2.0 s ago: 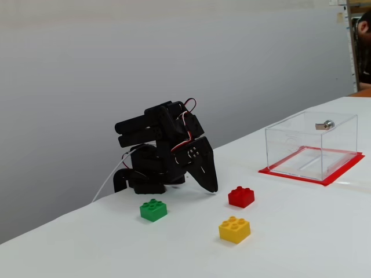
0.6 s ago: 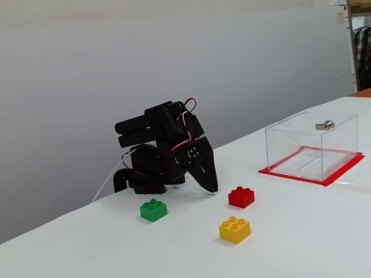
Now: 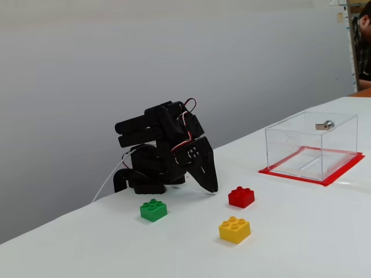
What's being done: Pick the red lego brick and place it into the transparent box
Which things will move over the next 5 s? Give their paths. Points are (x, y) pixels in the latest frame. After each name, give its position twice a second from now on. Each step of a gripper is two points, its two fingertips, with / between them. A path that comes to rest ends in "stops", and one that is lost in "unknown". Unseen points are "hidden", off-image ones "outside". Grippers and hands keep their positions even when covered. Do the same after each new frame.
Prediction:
gripper: (214, 190)/(214, 190) (214, 190)/(214, 190) (214, 190)/(214, 190) (220, 180)/(220, 180) (225, 176)/(225, 176) (234, 178)/(234, 178) (239, 177)/(239, 177) (239, 181)/(224, 191) (243, 184)/(230, 195) (246, 190)/(234, 202) (249, 196)/(238, 208)

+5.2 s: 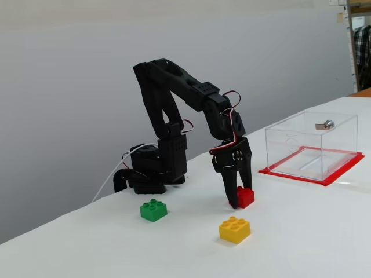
red lego brick: (241, 197) (243, 196) (250, 182) (256, 160) (261, 117) (275, 113) (295, 109) (304, 107) (309, 110) (315, 112) (324, 127)
gripper: (248, 197)/(237, 209) (248, 198)/(241, 205) (251, 195)/(244, 202) (262, 170)/(256, 176) (265, 125)/(261, 129) (277, 121)/(276, 126) (290, 115)/(293, 119) (294, 114)/(299, 116) (302, 117)/(308, 119) (301, 118)/(309, 121) (300, 116)/(318, 123)

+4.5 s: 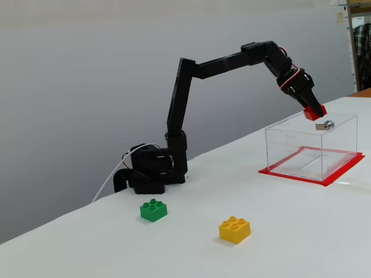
red lego brick: (315, 112) (324, 127) (334, 142) (339, 151) stops
gripper: (301, 118)/(309, 121) (300, 116)/(318, 123) (294, 121)/(295, 121) (296, 105)/(296, 105) (275, 99)/(275, 99) (238, 101)/(238, 101) (223, 121)/(223, 121) (231, 155)/(231, 155) (229, 188)/(229, 188) (212, 192)/(212, 192) (212, 192)/(212, 192)

